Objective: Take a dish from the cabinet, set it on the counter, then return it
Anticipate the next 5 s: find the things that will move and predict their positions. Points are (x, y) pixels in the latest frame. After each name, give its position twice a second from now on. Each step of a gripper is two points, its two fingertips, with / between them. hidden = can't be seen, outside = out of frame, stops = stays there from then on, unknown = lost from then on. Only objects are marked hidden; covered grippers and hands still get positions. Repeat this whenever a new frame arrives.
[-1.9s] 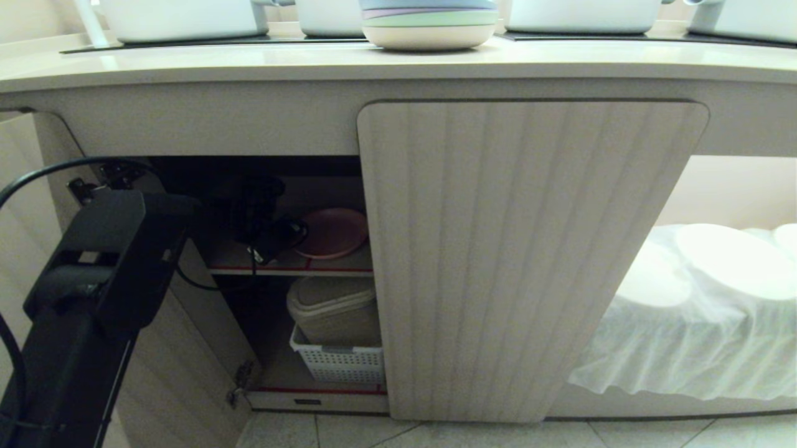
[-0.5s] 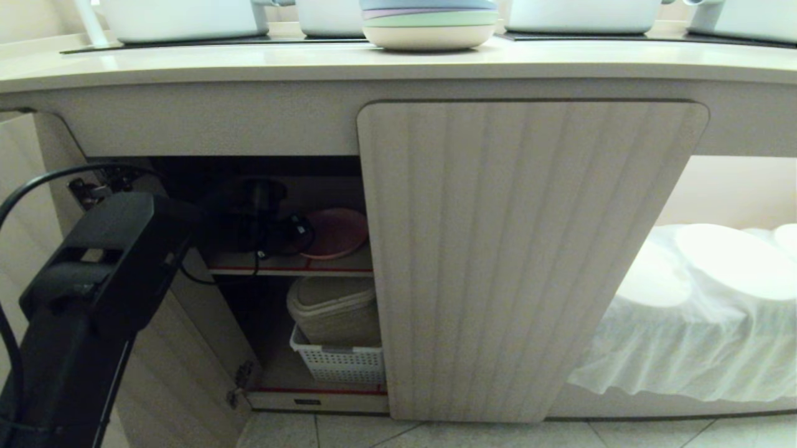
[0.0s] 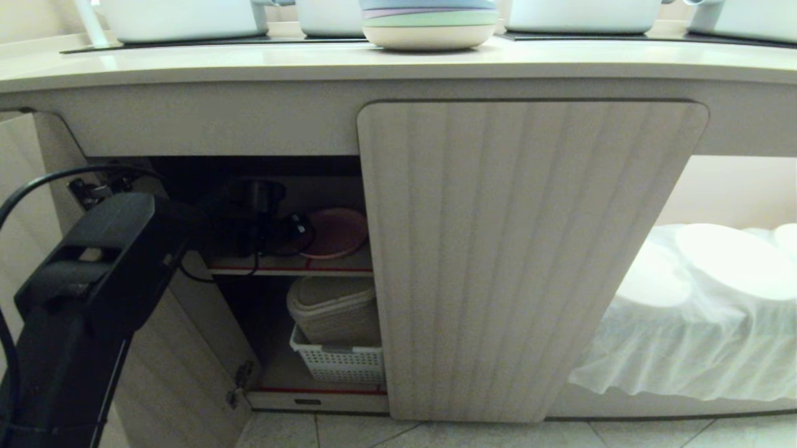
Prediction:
robot's left gripper: (265, 244)/(302, 222) (262, 240)/(300, 223) (267, 236)/(290, 227) (274, 232)/(276, 232) (271, 239)/(272, 239) (266, 244)/(267, 243) (257, 254)/(258, 254) (243, 270)/(244, 269) (227, 287)/(229, 287) (213, 294)/(215, 294) (200, 305)/(202, 305)

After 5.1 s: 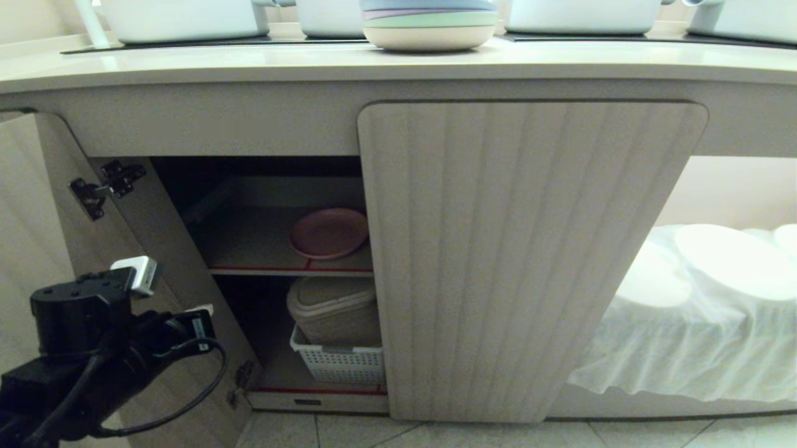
robot's left gripper: (199, 308)/(200, 307) (192, 324)/(194, 324) (184, 337)/(186, 337) (172, 350)/(174, 349) (151, 385)/(153, 385) outside outside outside outside outside outside

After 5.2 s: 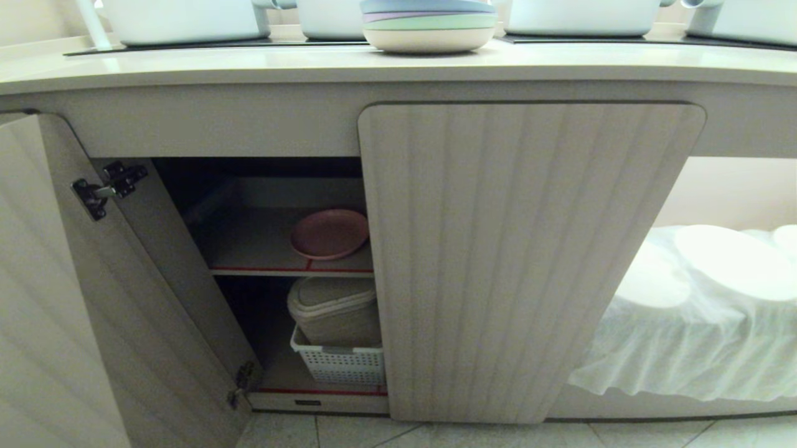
ribbed beige cabinet door: (85, 311) (85, 311) (89, 307) (94, 303) (100, 298) (111, 289) (113, 287) (113, 287) (118, 287) (133, 284) (149, 281)

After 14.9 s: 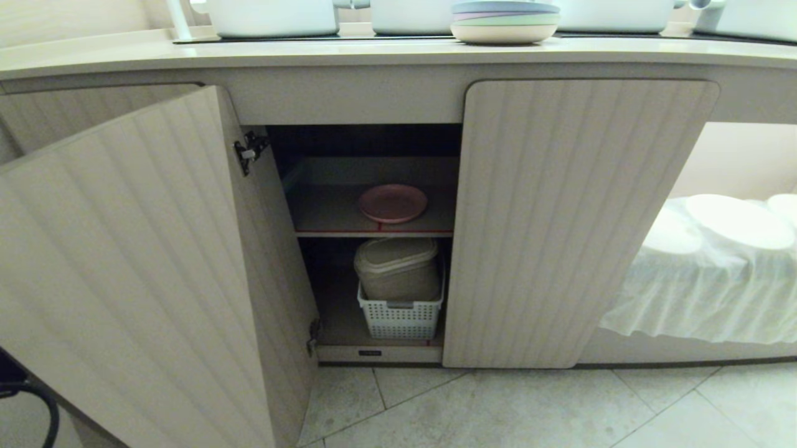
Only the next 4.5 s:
ribbed beige cabinet door: (157, 281) (158, 281) (158, 281) (157, 281) (156, 281) (160, 281) (165, 281) (172, 281) (181, 281) (192, 281)
robot's left gripper: outside (3, 296)/(7, 295) (3, 295)/(7, 294) outside outside (19, 339)/(21, 339) (36, 329)/(38, 328) (66, 336)/(68, 336) (95, 343)/(97, 343) (130, 326)/(132, 326)

